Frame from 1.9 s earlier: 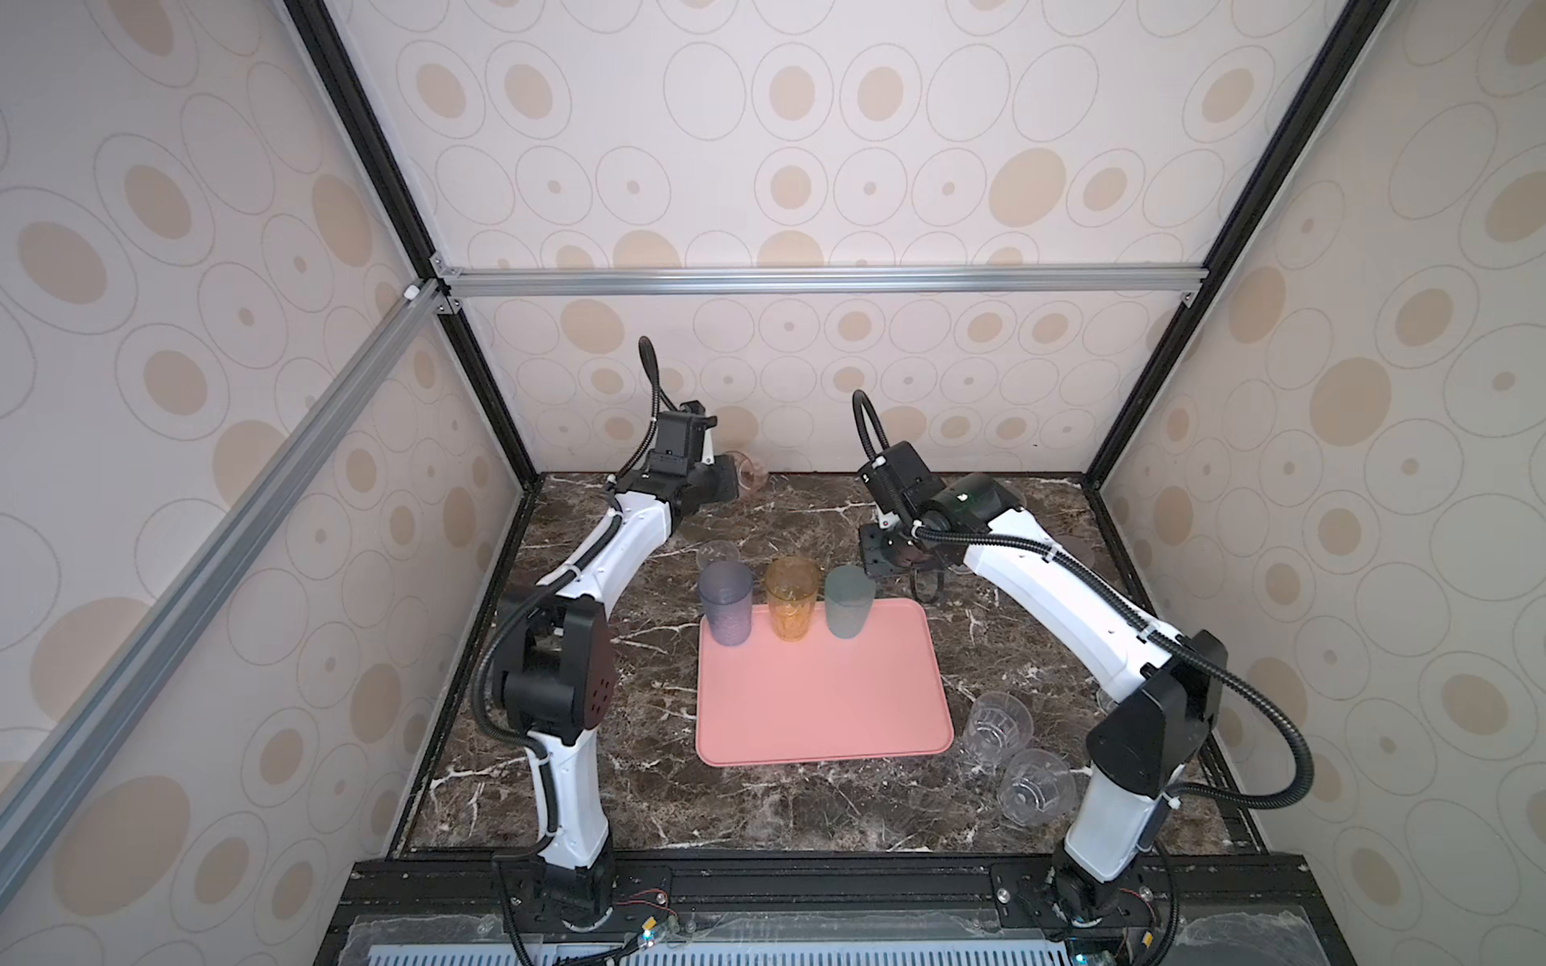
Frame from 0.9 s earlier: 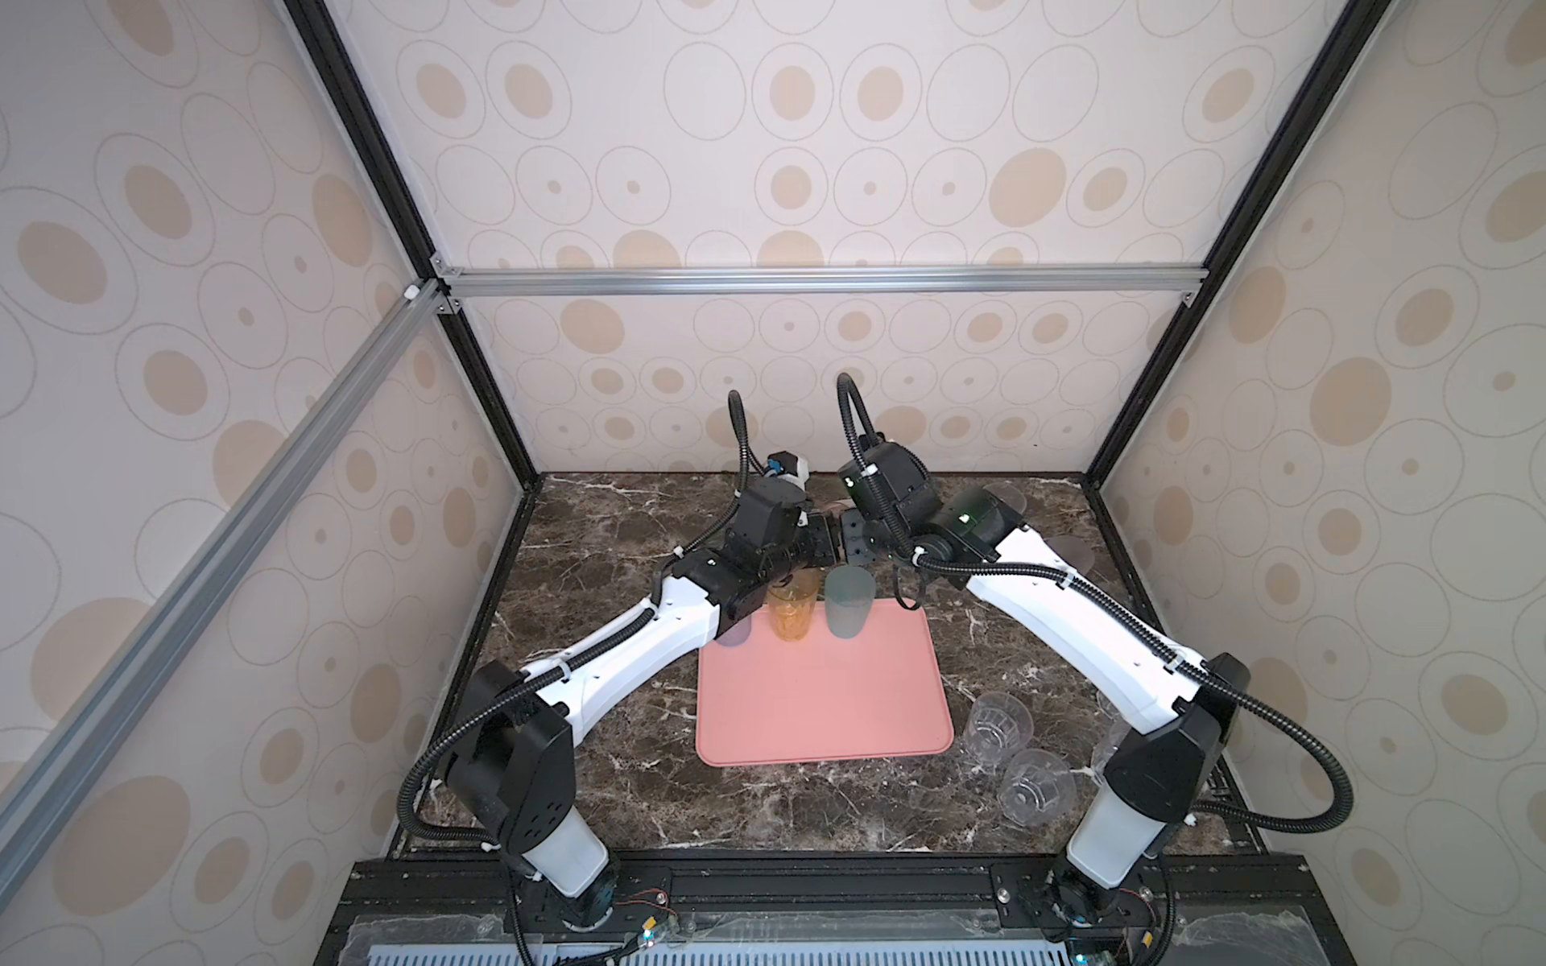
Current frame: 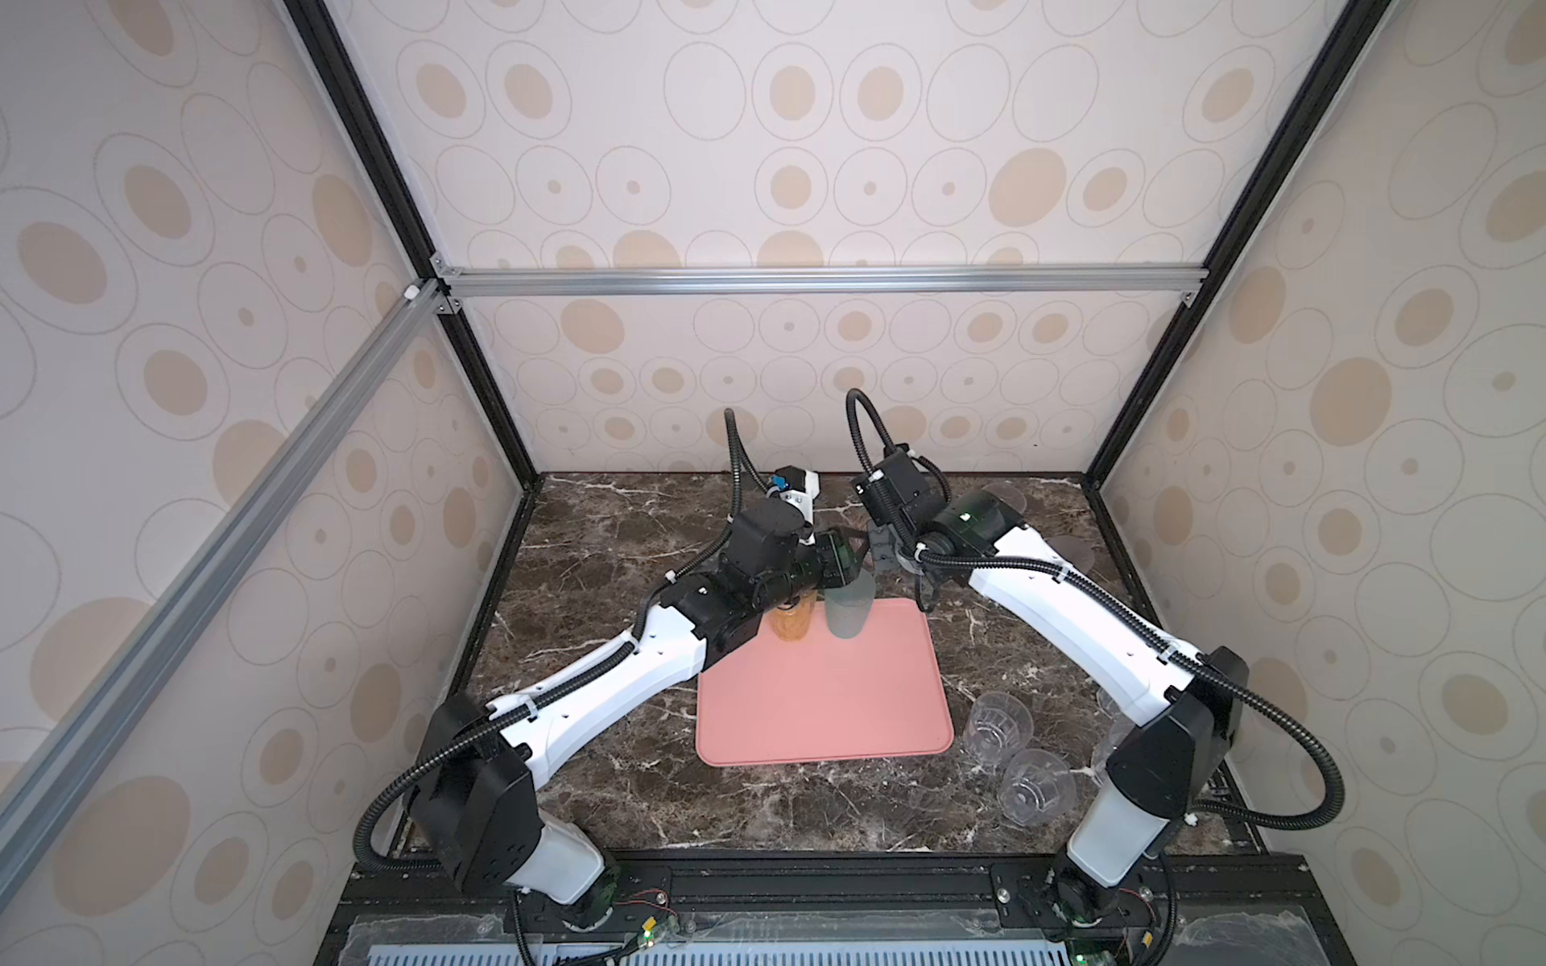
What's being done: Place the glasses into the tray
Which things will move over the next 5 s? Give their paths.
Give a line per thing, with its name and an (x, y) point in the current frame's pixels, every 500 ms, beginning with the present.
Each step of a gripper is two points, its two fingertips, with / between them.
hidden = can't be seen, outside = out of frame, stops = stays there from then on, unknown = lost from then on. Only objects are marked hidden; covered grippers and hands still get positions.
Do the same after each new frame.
small pink glass: (867, 558) (902, 567) (926, 580) (910, 603) stops
robot's left gripper: (848, 545)/(873, 541) (835, 546)/(866, 545) (748, 557)/(790, 566) (748, 555)/(790, 564) (751, 558)/(793, 567) (752, 558)/(794, 568) (753, 559)/(794, 568) (751, 570)/(792, 578) (791, 594)/(831, 607) (805, 598)/(845, 614) (824, 587)/(868, 602)
robot's right gripper: (901, 531)/(904, 531) (909, 541)/(911, 541) (955, 586)/(957, 586) (927, 612)/(930, 611) (916, 607)/(919, 607) (915, 603)/(925, 602) (917, 594)/(929, 592) (917, 580)/(933, 580) (902, 635)/(920, 635) (952, 653)/(973, 654) (976, 659)/(997, 662)

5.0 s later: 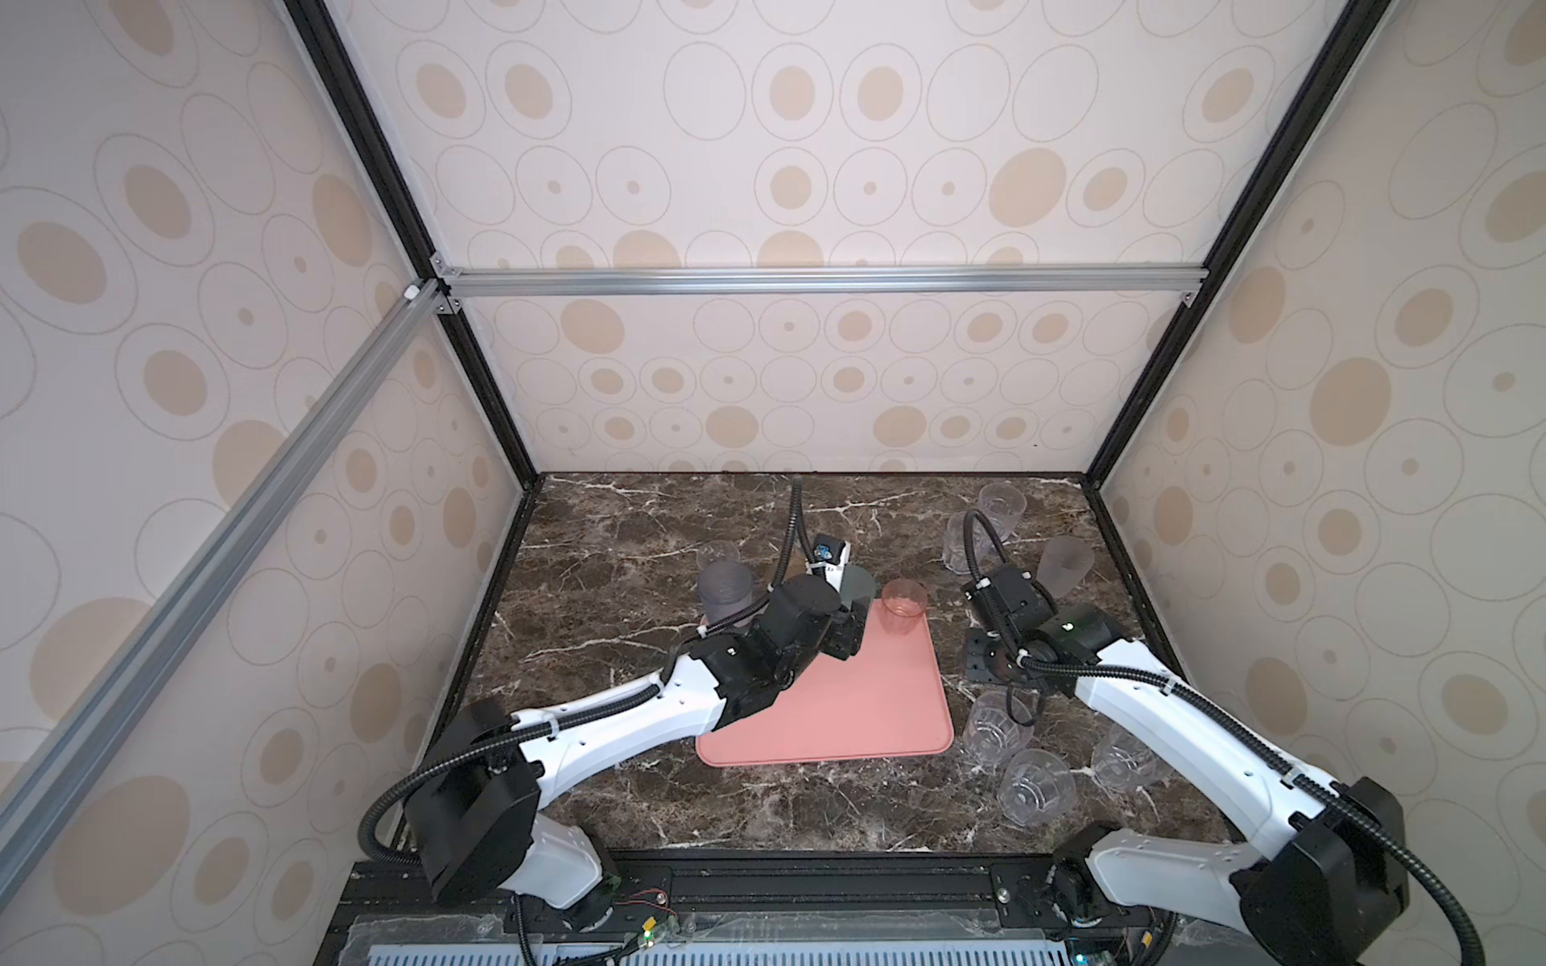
clear faceted glass: (995, 729) (995, 729) (995, 729) (995, 729) (995, 729) (995, 722) (983, 676) (841, 674) (780, 668) (731, 663) (730, 662)
robot's left gripper: (824, 587)/(868, 602) (879, 576)/(928, 593) (874, 589)/(922, 611) (851, 608)/(894, 637) (821, 607)/(863, 633) (795, 602)/(836, 624) (745, 593)/(789, 609) (655, 622)/(701, 623) (647, 626)/(693, 625) stops
robot's right gripper: (976, 659)/(997, 662) (997, 648)/(1023, 654) (1013, 673)/(1039, 680) (1026, 712)/(1050, 720) (1027, 716)/(1049, 724) (1023, 723)/(1028, 724) (1013, 680)/(1015, 680) (869, 667)/(870, 666) (771, 659)/(773, 659) (749, 652)/(751, 652) (740, 653)/(754, 649)

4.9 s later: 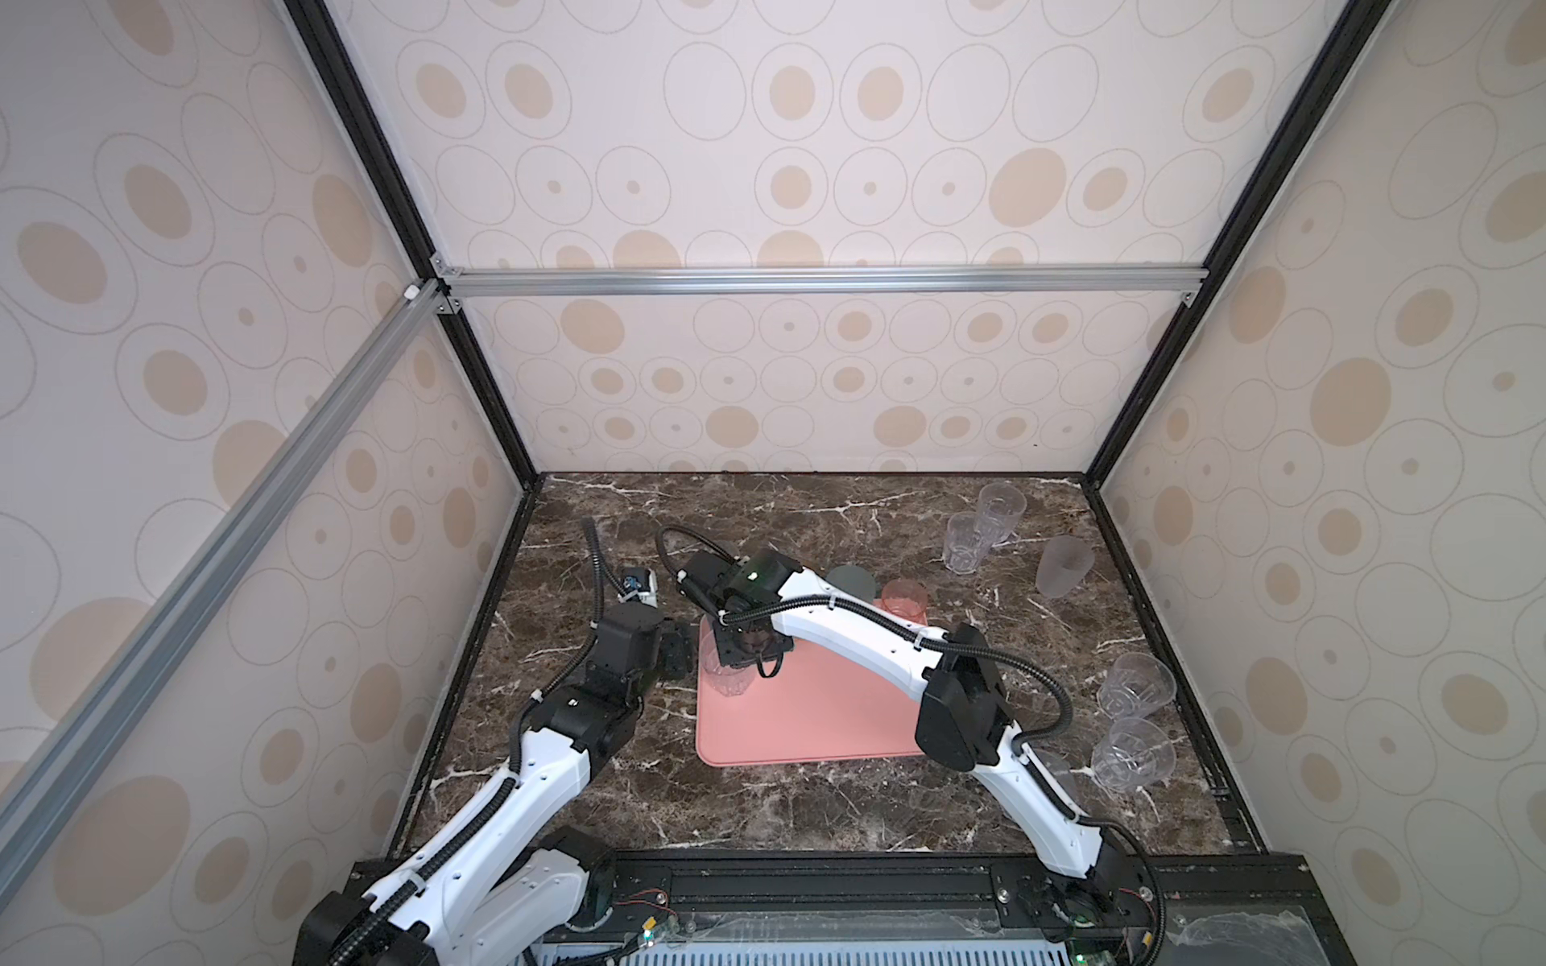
small clear glass: (703, 546) (703, 546) (703, 546) (703, 546) (703, 546) (703, 546) (709, 547) (704, 547) (671, 566) (652, 603) (646, 616)
robot's left gripper: (641, 627)/(687, 624) (623, 607)/(672, 605) (612, 543)/(656, 537) (653, 527)/(684, 522) (676, 545)/(703, 543) (679, 556)/(700, 555) (693, 555)/(705, 555) (695, 556)/(697, 556) (640, 549)/(642, 549) (623, 616)/(625, 615) (603, 585)/(630, 583)
robot's right gripper: (742, 653)/(754, 650) (751, 619)/(771, 616) (811, 621)/(832, 619) (820, 622)/(842, 621) (815, 624)/(837, 623) (813, 626)/(834, 625) (812, 627)/(834, 626) (814, 632)/(836, 631) (816, 634)/(837, 633) (830, 637)/(852, 636) (929, 652)/(955, 652)

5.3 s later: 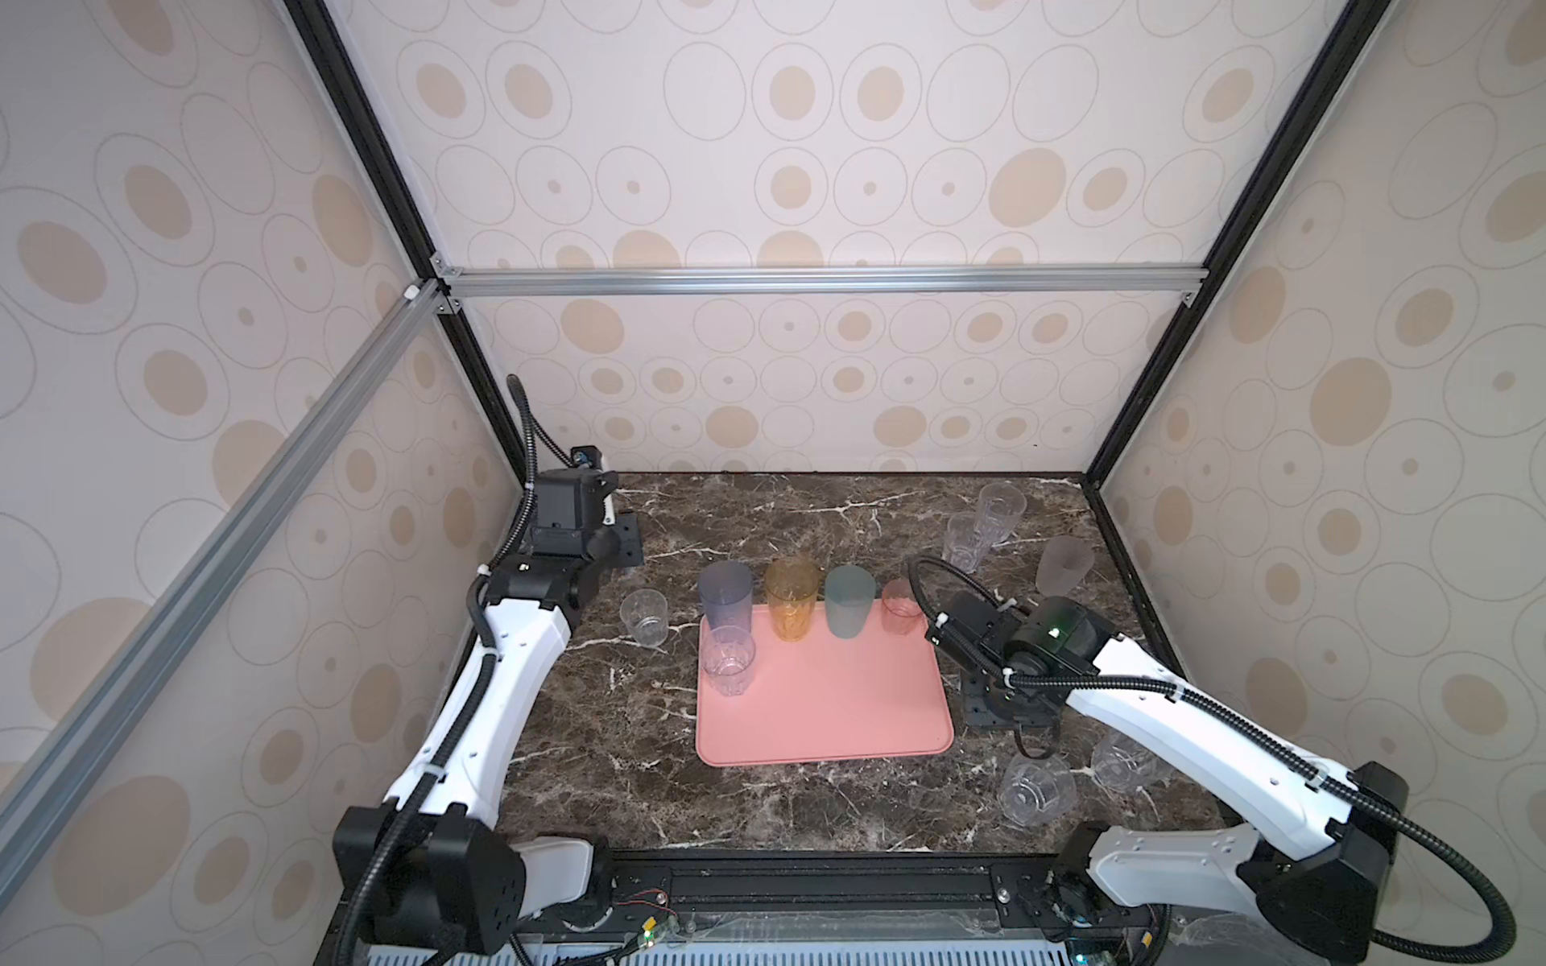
clear faceted glass: (1034, 787) (1034, 787) (1034, 787) (1021, 736) (995, 698) (998, 696) (993, 696) (976, 664) (876, 676) (804, 663) (795, 659)
robot's left gripper: (606, 527)/(638, 525) (802, 608)/(831, 625) (839, 647)/(866, 670) (848, 651)/(874, 675) (860, 658)/(887, 684) (909, 626)/(946, 657) (929, 642)/(964, 672) (887, 606)/(928, 640) (746, 608)/(798, 636) (680, 619)/(733, 635) (678, 621)/(730, 637)
robot's right gripper: (983, 711)/(1010, 712) (1004, 760)/(1032, 762) (1001, 774)/(1013, 776) (988, 712)/(990, 712) (964, 678)/(984, 682) (1024, 684)/(1047, 698) (1021, 709)/(1024, 710) (1000, 670)/(1002, 671) (896, 666)/(898, 666) (823, 653)/(825, 652) (813, 648)/(815, 648)

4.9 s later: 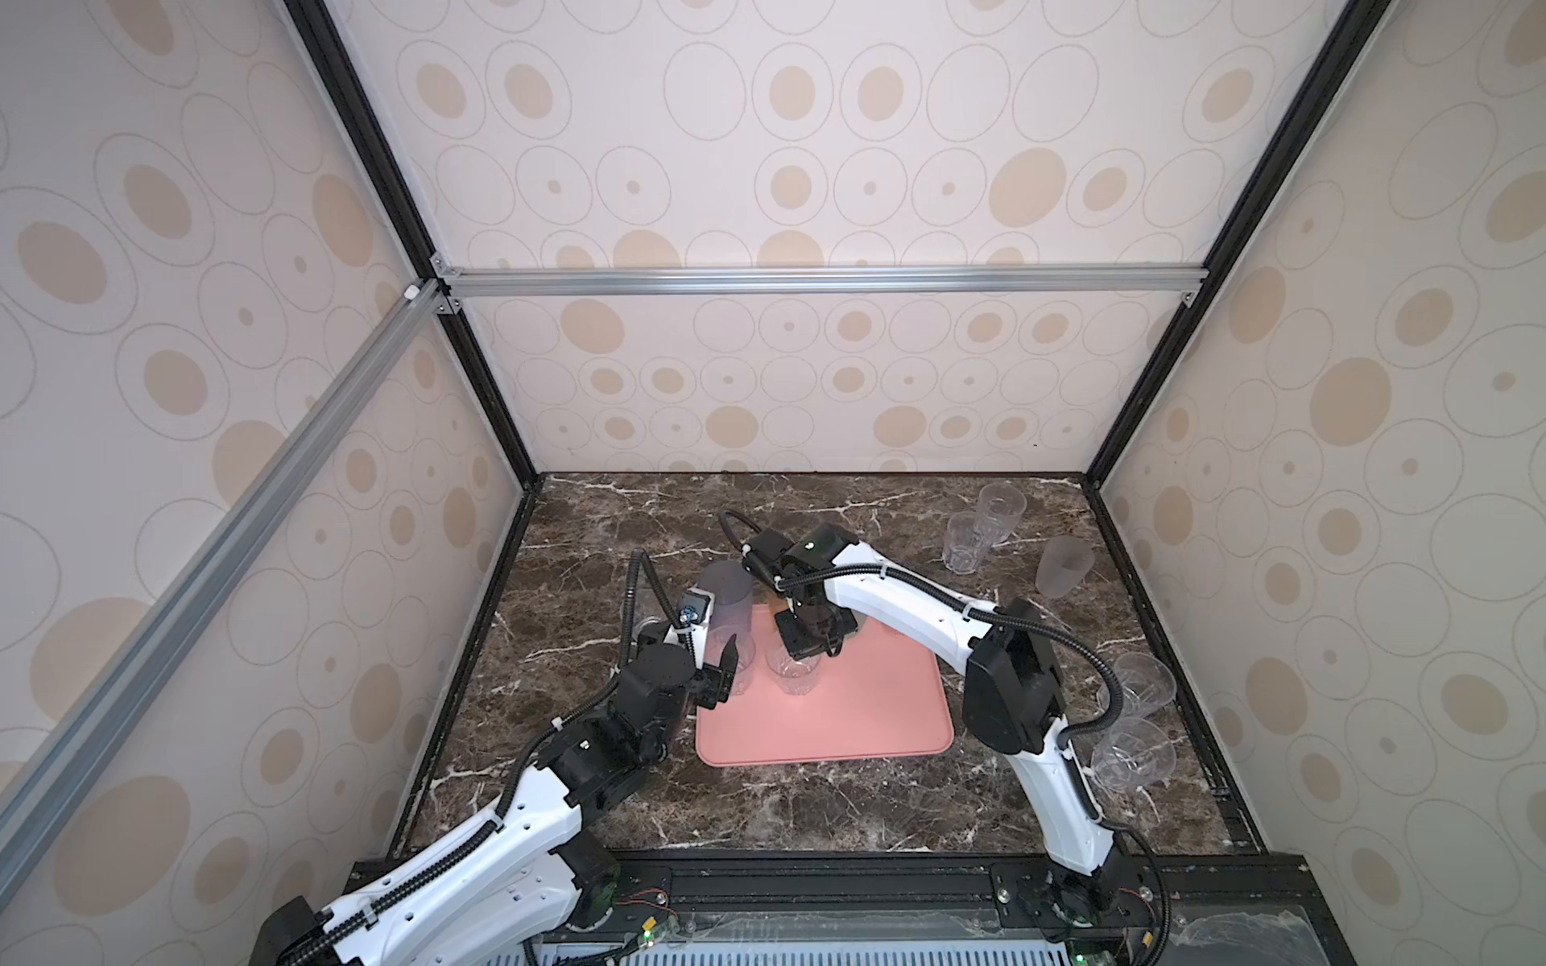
clear faceted glass: (1128, 758) (1128, 758) (1128, 758) (1128, 758) (1128, 758) (1128, 758) (1128, 758) (1125, 765) (1104, 764) (1060, 745) (986, 704)
robot's left gripper: (678, 621)/(731, 637) (679, 622)/(731, 638) (680, 622)/(732, 638) (678, 604)/(732, 617) (774, 585)/(821, 606) (899, 610)/(942, 644) (930, 628)/(970, 668) (926, 624)/(967, 664) (926, 624)/(967, 664) (924, 622)/(965, 663) (898, 618)/(942, 656)
robot's right gripper: (814, 648)/(815, 647) (813, 647)/(817, 645) (809, 650)/(826, 644) (843, 630)/(866, 623) (962, 646)/(987, 647) (1060, 674)/(1093, 688) (1100, 707)/(1143, 736) (1087, 731)/(1114, 752) (1080, 732)/(1084, 735) (1054, 715)/(1055, 716) (982, 678)/(983, 678)

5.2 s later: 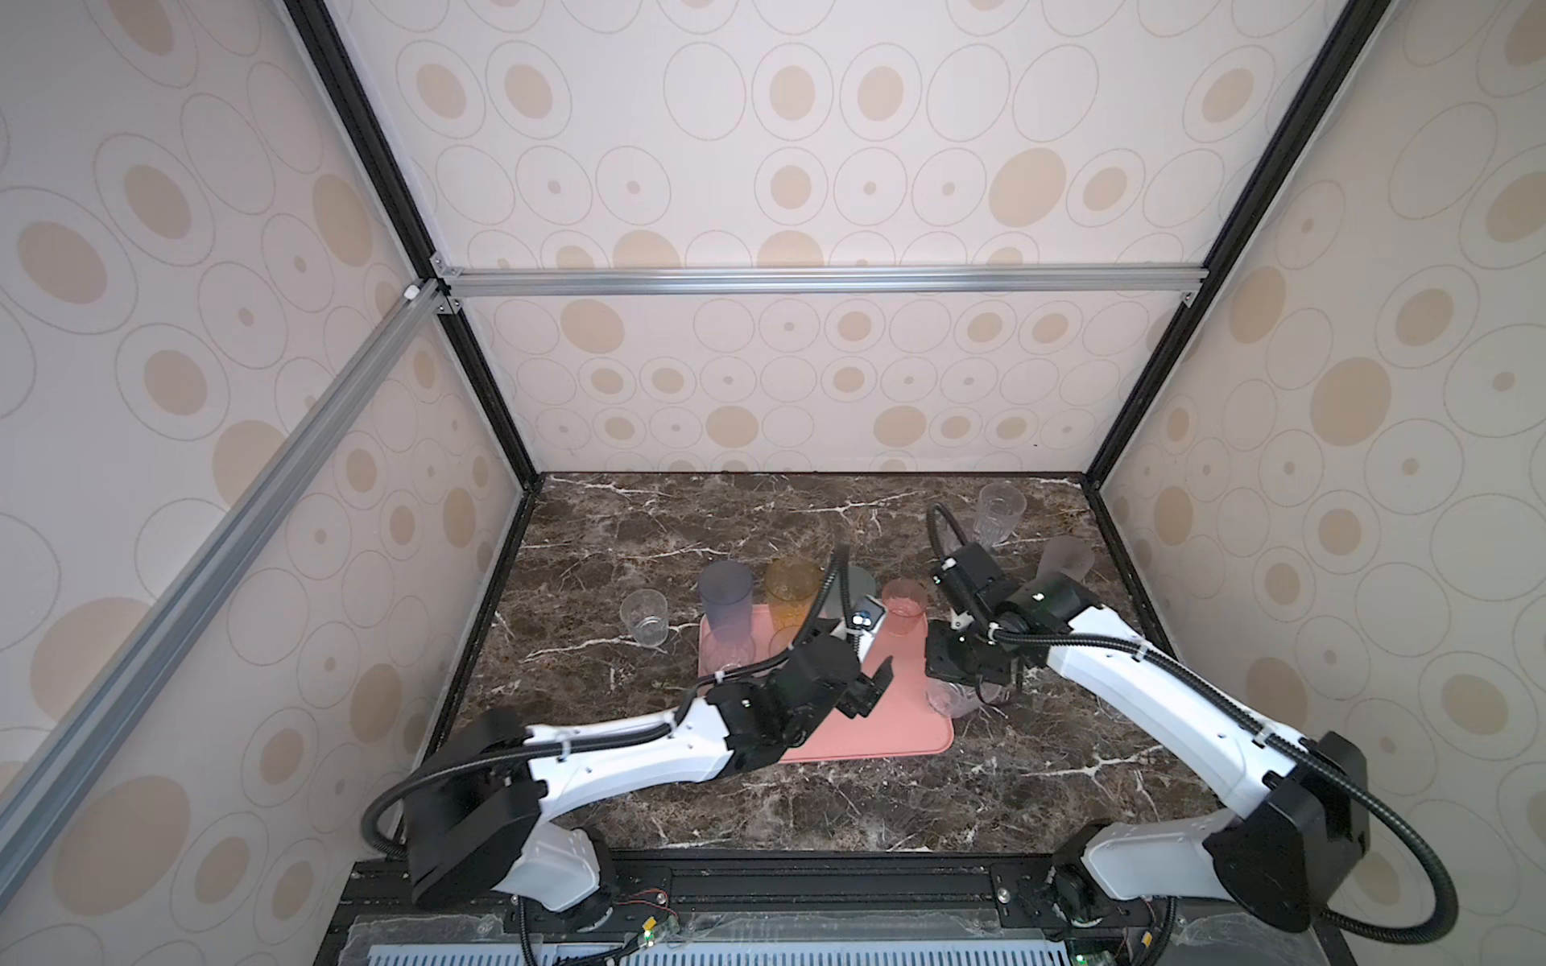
clear faceted glass: (957, 688) (891, 700) (889, 700) (889, 700) (889, 700) (885, 698) (870, 679) (855, 668) stops
robot's left gripper: (839, 623)/(887, 657) (727, 600)/(783, 615) (735, 606)/(786, 622) (813, 621)/(859, 649) (836, 641)/(878, 668) (834, 640)/(875, 667) (763, 599)/(814, 621) stops
robot's right gripper: (938, 669)/(940, 669) (875, 687)/(876, 686) (853, 680)/(870, 678) (932, 674)/(952, 679) (913, 692)/(929, 696) (912, 693)/(914, 693) (895, 661)/(896, 661) (882, 658)/(884, 658) (882, 649)/(883, 649) stops

